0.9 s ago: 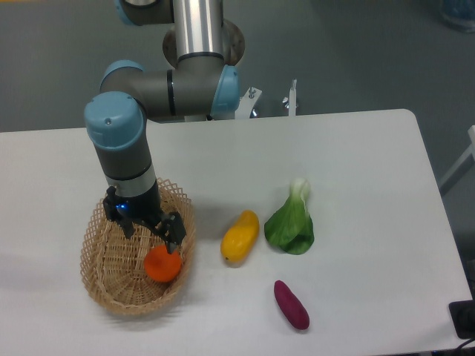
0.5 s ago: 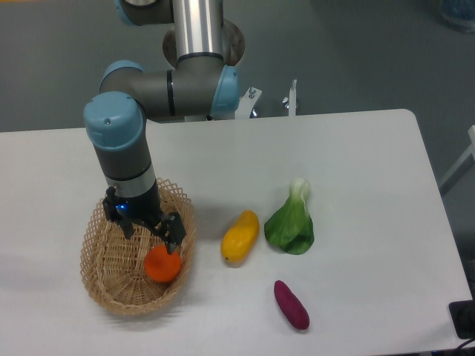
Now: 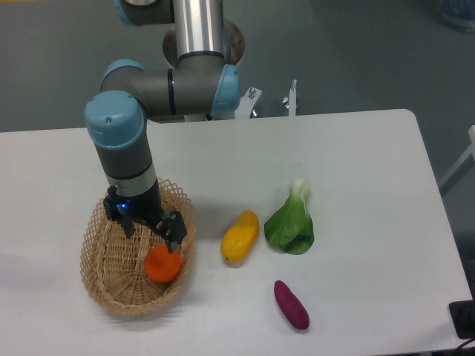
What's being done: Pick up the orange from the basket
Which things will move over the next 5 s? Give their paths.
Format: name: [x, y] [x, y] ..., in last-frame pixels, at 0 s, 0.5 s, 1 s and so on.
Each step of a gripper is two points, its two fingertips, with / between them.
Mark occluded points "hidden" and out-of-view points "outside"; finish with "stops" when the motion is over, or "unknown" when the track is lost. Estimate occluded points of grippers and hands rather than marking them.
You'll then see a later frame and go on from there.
orange: [163, 264] [163, 264] [163, 264] [163, 264] [163, 264] [162, 264] [161, 265] [166, 260] [235, 242] [313, 221] [320, 218]
gripper: [172, 249]/[133, 236] [171, 251]/[132, 238] [180, 260]/[142, 248] [179, 268]/[143, 254] [178, 268]/[143, 254] [177, 270]/[145, 256] [170, 269]/[152, 262] [168, 266]/[148, 258] [230, 247]/[209, 236] [329, 225]/[307, 214] [331, 223]/[308, 211]

